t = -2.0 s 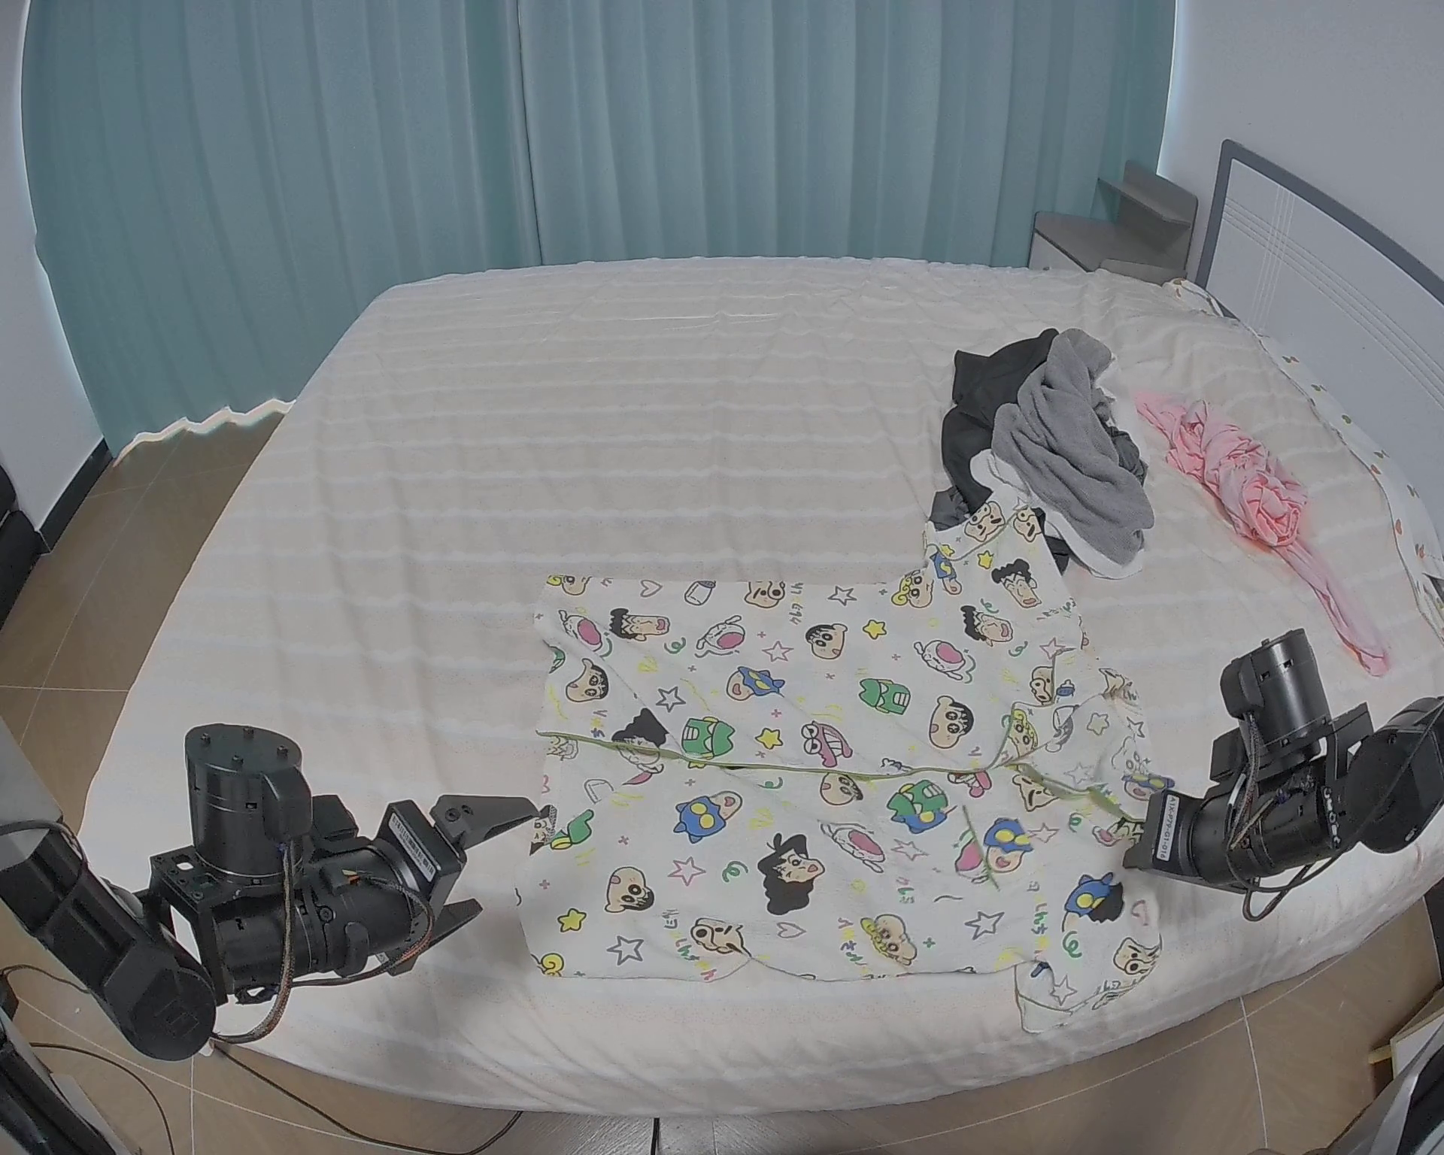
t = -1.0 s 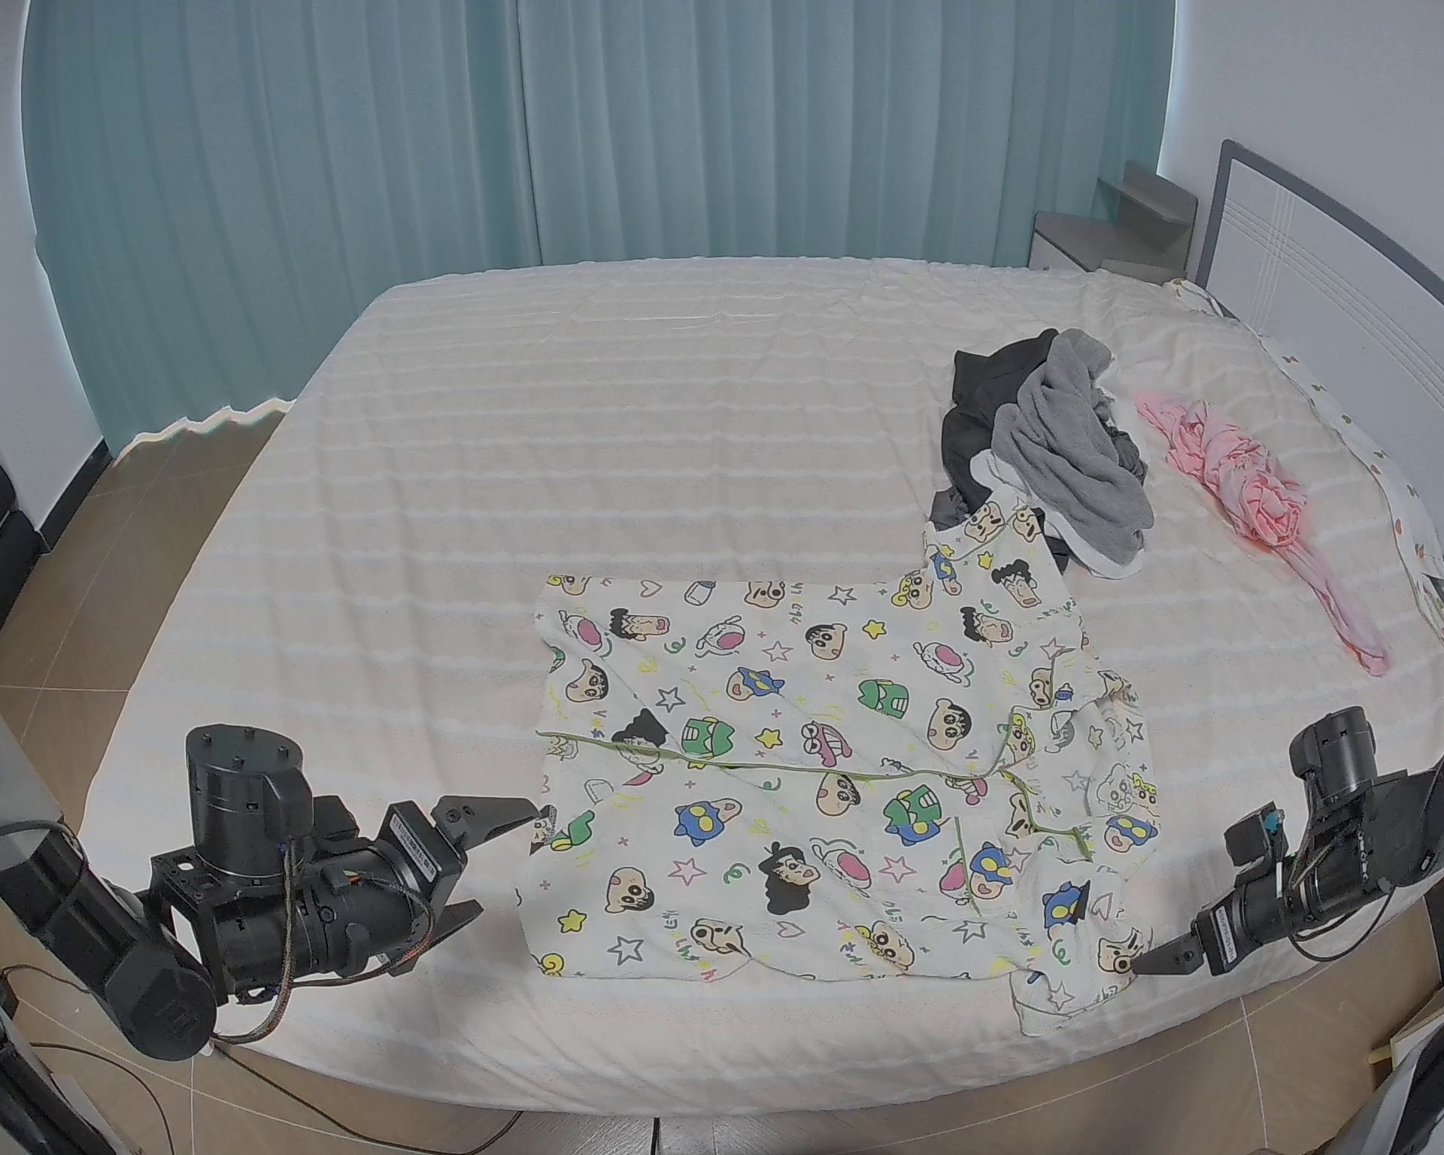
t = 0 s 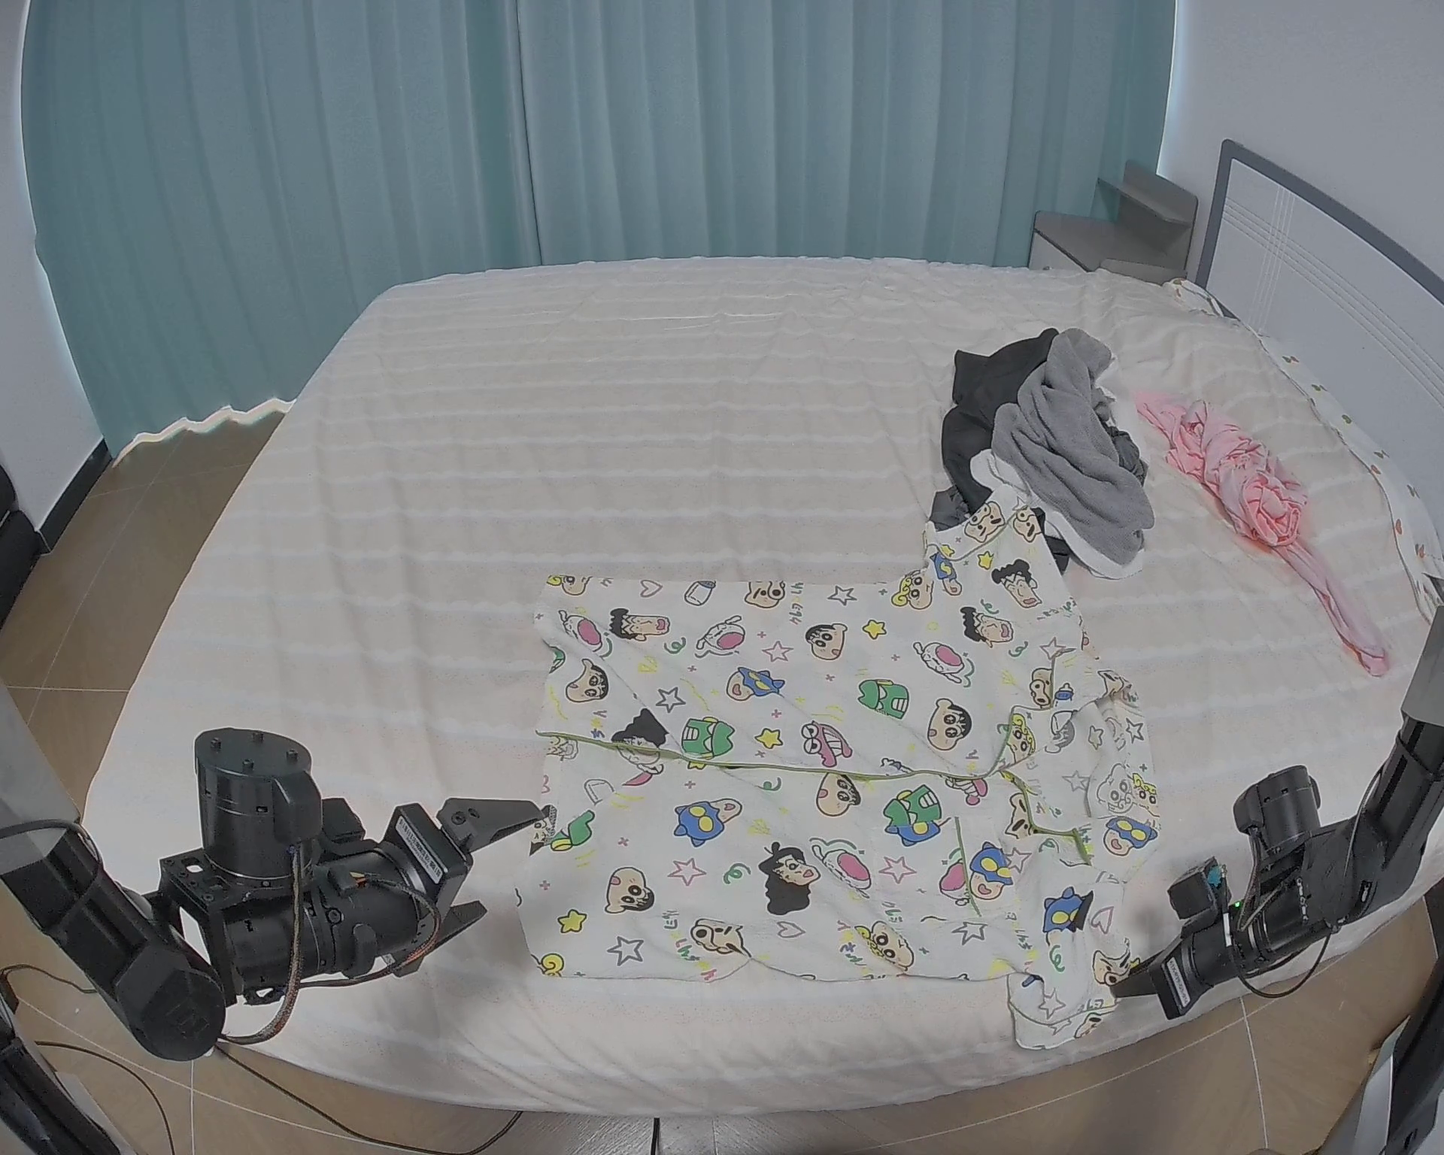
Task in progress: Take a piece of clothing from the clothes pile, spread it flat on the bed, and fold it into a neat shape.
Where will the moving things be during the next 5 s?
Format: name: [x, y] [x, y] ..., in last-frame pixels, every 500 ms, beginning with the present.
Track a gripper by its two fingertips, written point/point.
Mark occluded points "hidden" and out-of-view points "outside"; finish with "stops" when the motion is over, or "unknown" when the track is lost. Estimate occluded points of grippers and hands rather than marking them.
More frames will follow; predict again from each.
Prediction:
robot's left gripper: [479, 902]/[530, 809] [479, 902]/[529, 809] [479, 903]/[529, 811] [476, 911]/[542, 837] [501, 882]/[583, 817] [501, 906]/[580, 840] [543, 848]/[601, 765] [610, 831]/[669, 742] [639, 899]/[719, 828] [612, 900]/[696, 834] [593, 916]/[678, 851]
robot's right gripper: [1114, 978]/[1122, 971] [1146, 1029]/[1149, 1027] [1159, 1048]/[1161, 1046] [1121, 1069]/[1166, 1020] [1137, 1056]/[1176, 1004] [1141, 1053]/[1180, 1002] [1141, 1053]/[1179, 1004] stops

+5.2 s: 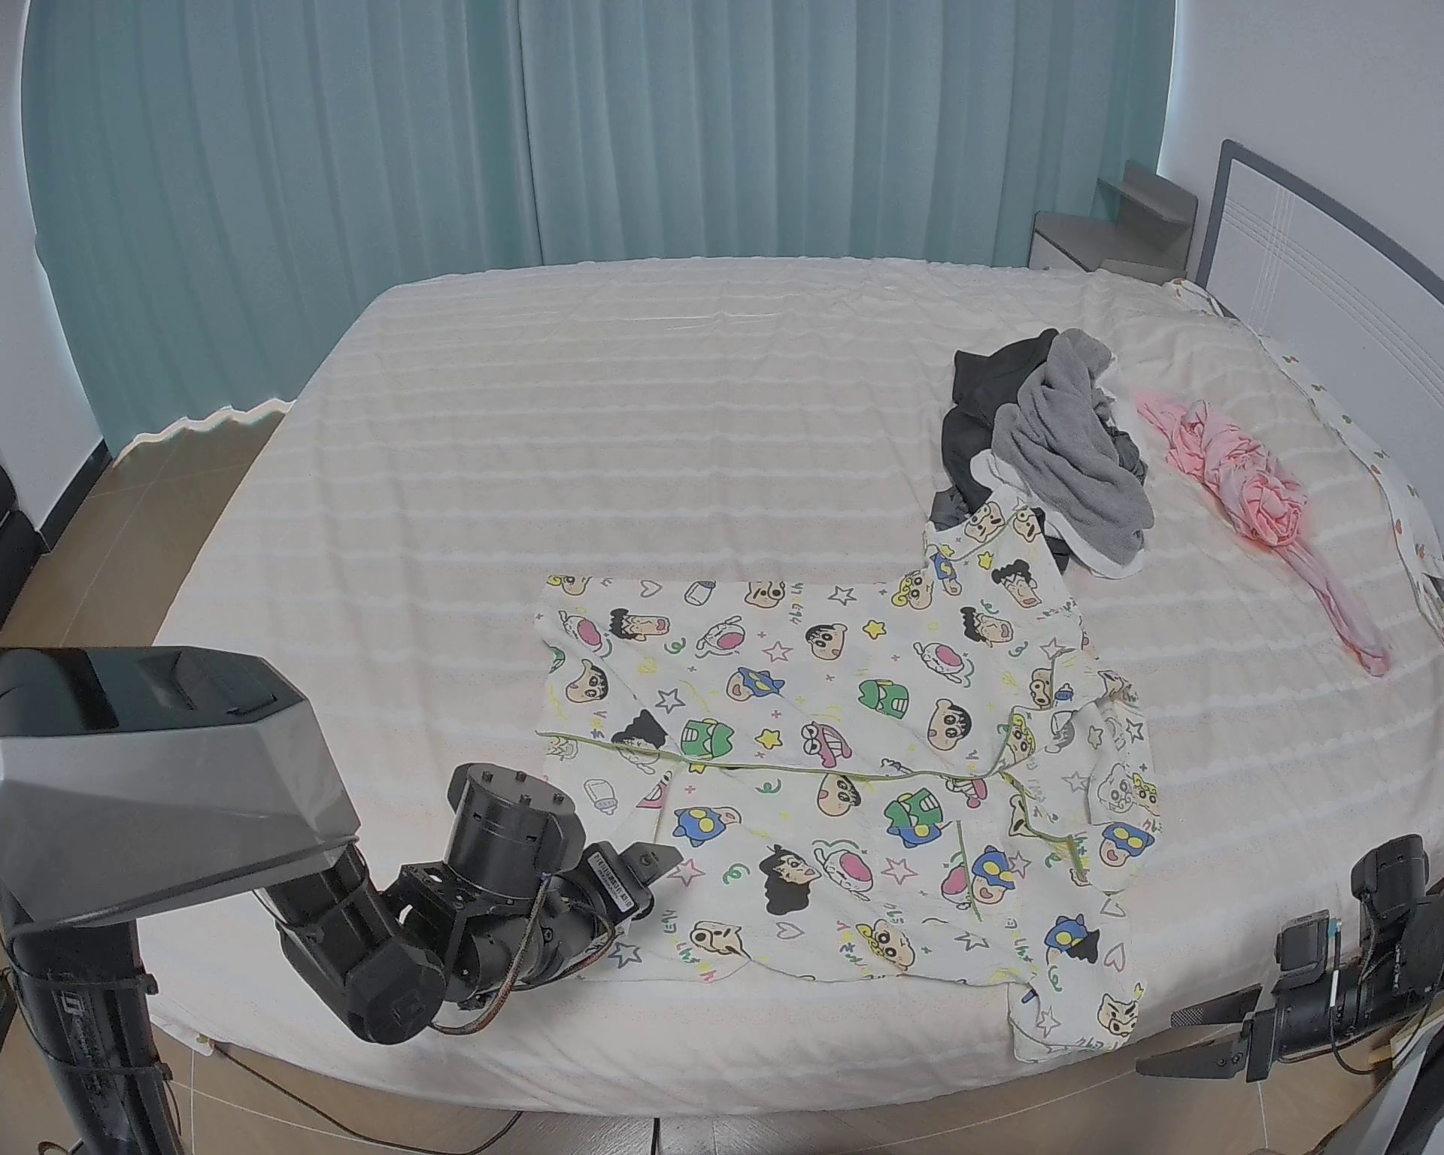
robot's left gripper: [586, 916]/[671, 851] [588, 867]/[664, 801] [608, 843]/[612, 840] [546, 759]/[550, 756] [511, 735]/[514, 732] [519, 717]/[523, 715] [451, 720]/[527, 670] [456, 857]/[538, 831] [518, 907]/[608, 903] [543, 912]/[632, 911] [576, 927]/[583, 927]

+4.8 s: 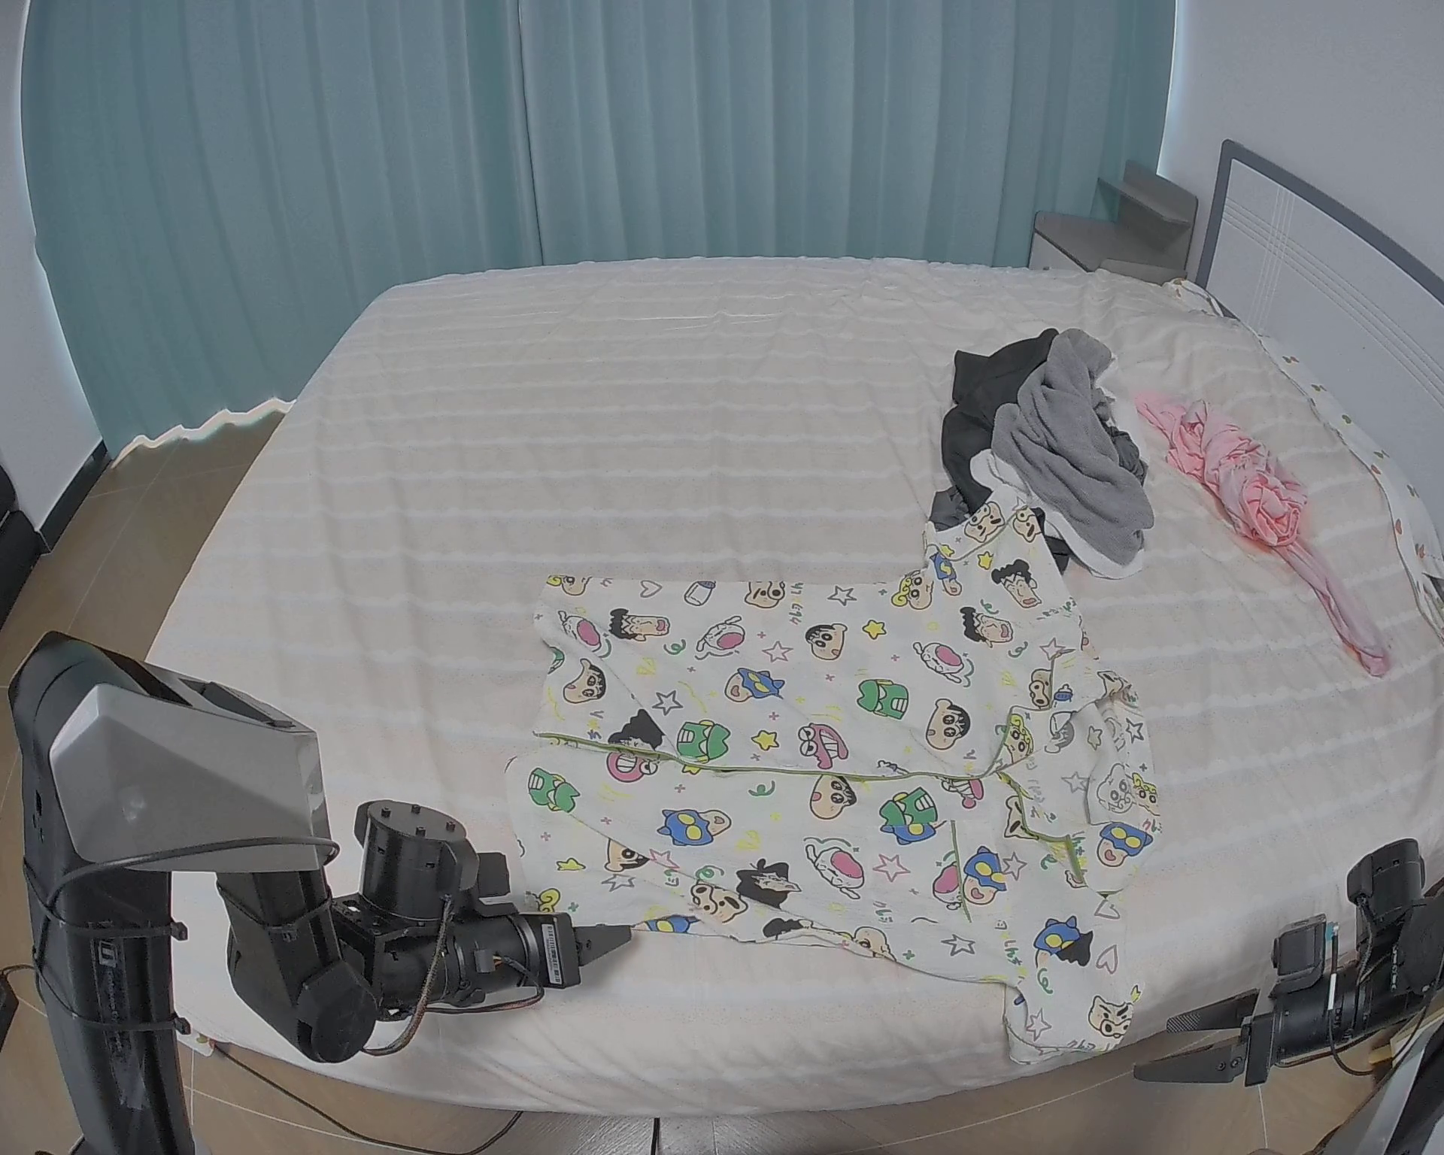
robot's left gripper: [563, 924]/[625, 924] [559, 929]/[563, 929] [509, 961]/[513, 961] [488, 990]/[491, 990] [479, 972]/[483, 971] [506, 945]/[510, 944] [532, 953]/[535, 952] [527, 960]/[531, 959] [530, 962]/[534, 960] [497, 962]/[539, 951] [488, 954]/[572, 937]
robot's right gripper: [1135, 1065]/[1170, 1018] [1135, 1065]/[1170, 1019] [1135, 1066]/[1169, 1020] [1135, 1066]/[1169, 1020] [1135, 1063]/[1172, 1016] [1112, 1013]/[1165, 958] [1064, 1028]/[1121, 969] [1059, 1000]/[1123, 948] [1077, 997]/[1087, 989] [1083, 1038]/[1086, 1036] [1090, 1022]/[1093, 1020]

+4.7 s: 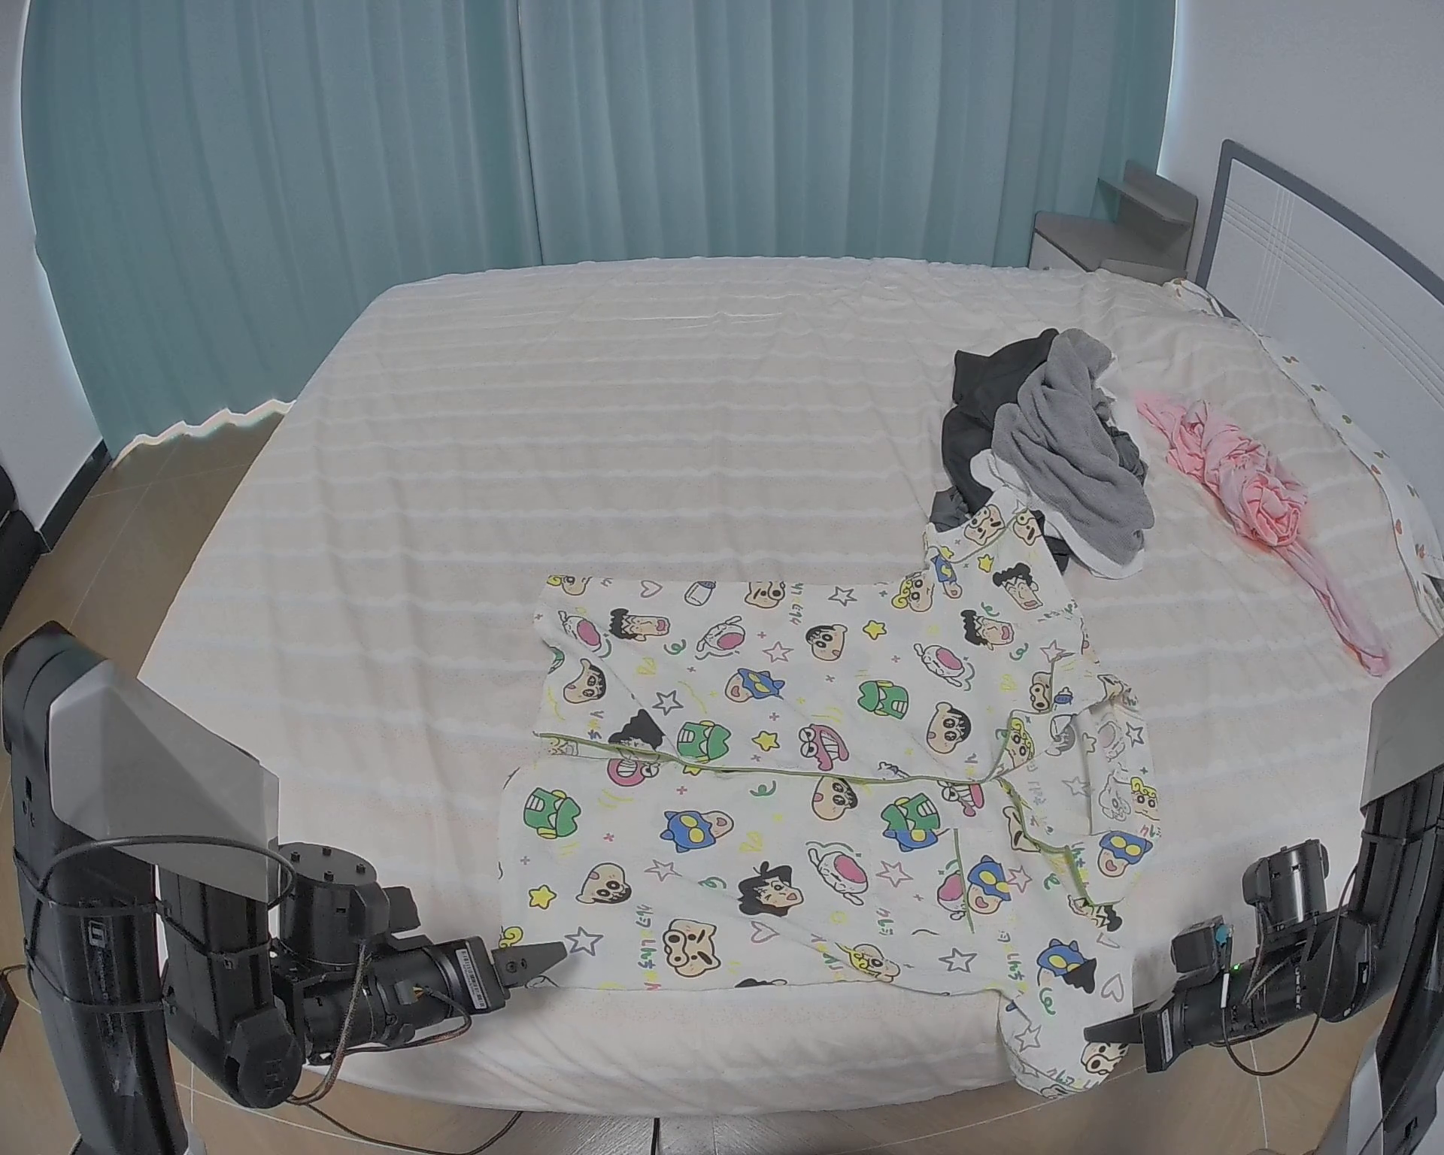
white cartoon-print shirt: [846, 794] [846, 794] [847, 800] [849, 810] [851, 823] [846, 841] [845, 848] [854, 822] [857, 789] [854, 772] [850, 767]
robot's left gripper: [473, 963]/[557, 946] [504, 949]/[589, 932] [559, 949]/[563, 948] [534, 977]/[538, 977] [526, 1002]/[530, 1001] [520, 1049]/[524, 1048] [525, 1072]/[530, 1072] [544, 966]/[549, 965] [543, 825]/[547, 823] [570, 797]/[574, 795] [583, 779]/[589, 774]
robot's right gripper: [1088, 1028]/[1091, 1025] [1090, 1021]/[1093, 1019] [1091, 1031]/[1094, 1028] [1101, 1055]/[1103, 1052] [1115, 1074]/[1118, 1073] [1122, 1086]/[1125, 1084] [1126, 1089]/[1128, 1087] [1144, 1018]/[1147, 1016] [1160, 888]/[1163, 887] [1145, 815]/[1148, 815] [1112, 800]/[1122, 799]

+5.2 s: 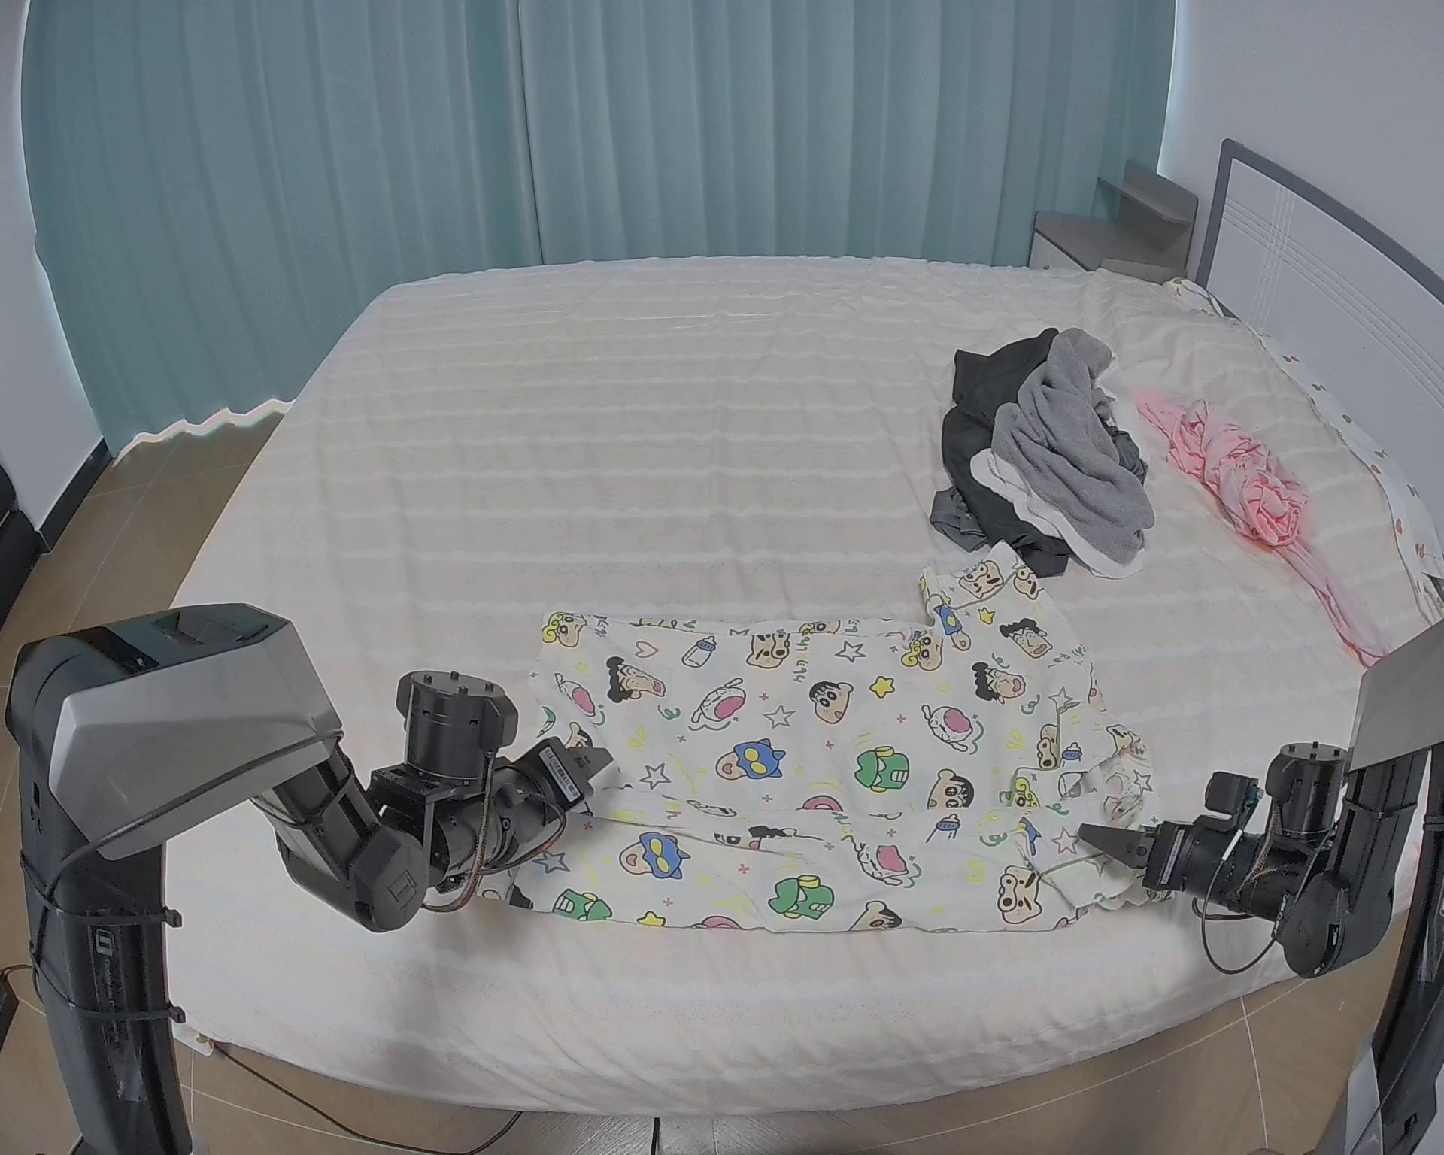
robot's left gripper: [545, 794]/[600, 752] [488, 783]/[552, 712] [451, 847]/[492, 752] [427, 859]/[447, 764] [429, 902]/[450, 811] stops
robot's right gripper: [1084, 818]/[1133, 820] [1096, 803]/[1146, 818] [1129, 738]/[1175, 765] [1083, 795]/[1153, 820] [1052, 792]/[1126, 846] [1042, 823]/[1119, 872] [1045, 805]/[1117, 859] [1046, 799]/[1107, 850] [1080, 830]/[1082, 832] [1087, 798]/[1090, 800] [1046, 804]/[1110, 848]

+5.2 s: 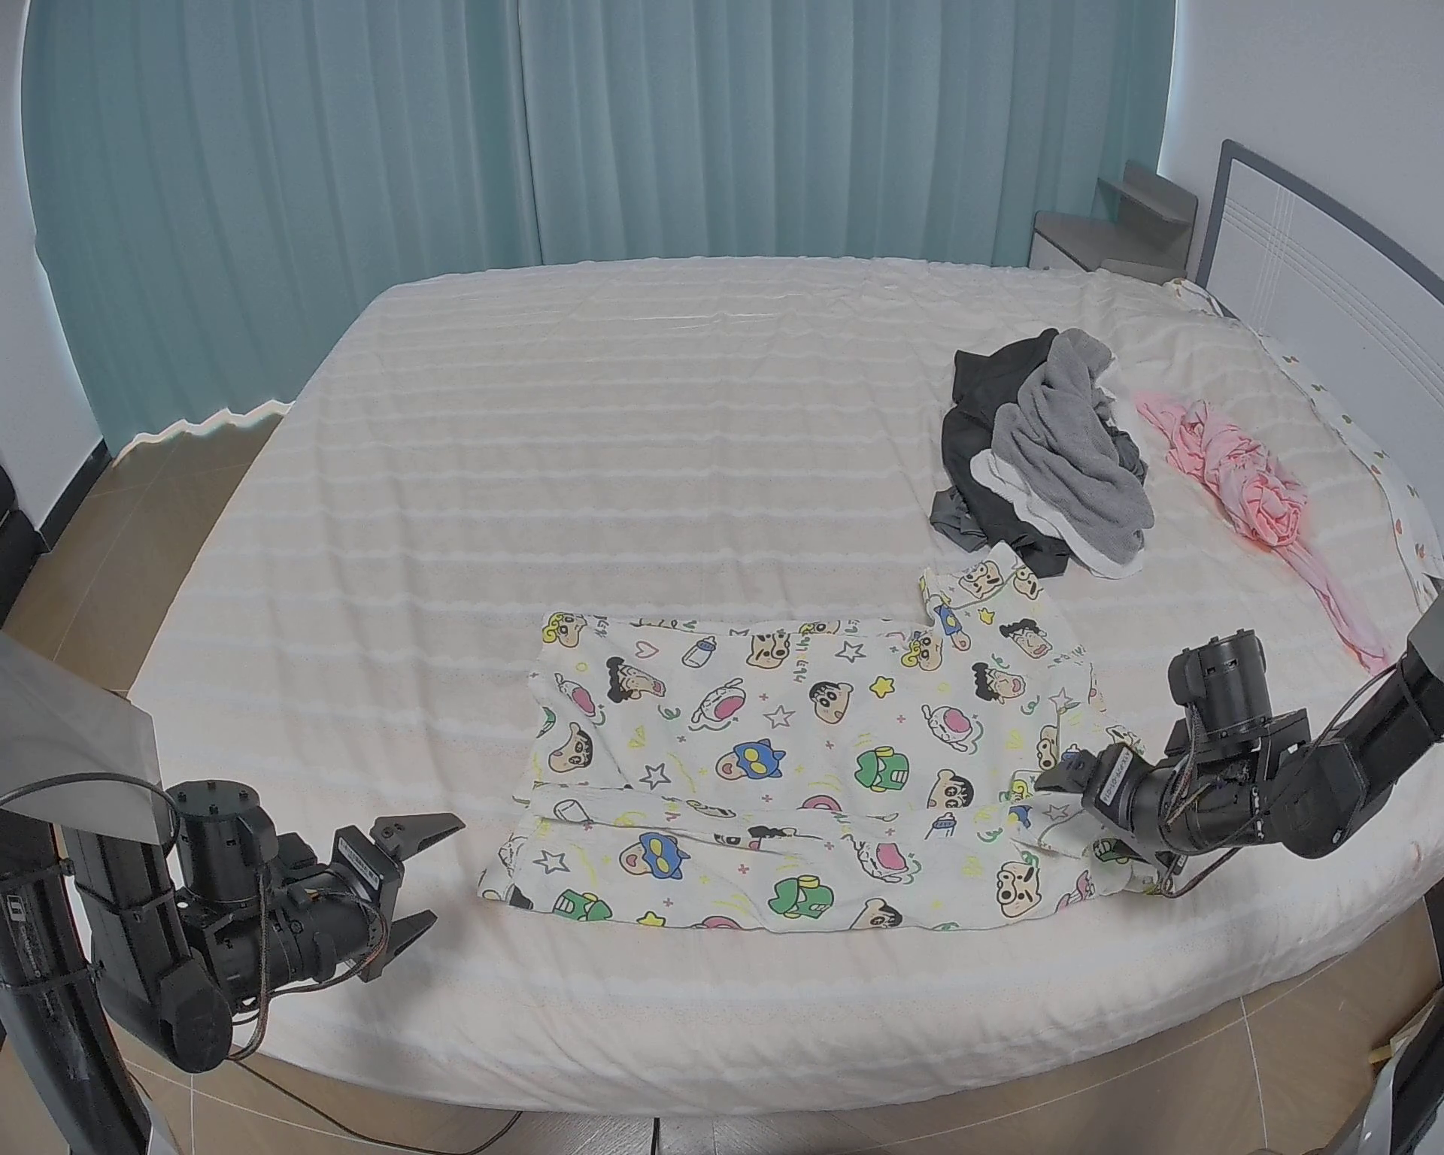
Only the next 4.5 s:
robot's right gripper: [1039, 774]/[1113, 835] [1068, 741]/[1137, 809] [1080, 760]/[1148, 826] [1077, 740]/[1141, 807] [1076, 757]/[1128, 809] [1119, 773]/[1122, 776] [1118, 740]/[1122, 743] [1116, 674]/[1120, 677] [1124, 649]/[1129, 652] [1137, 640]/[1142, 642]

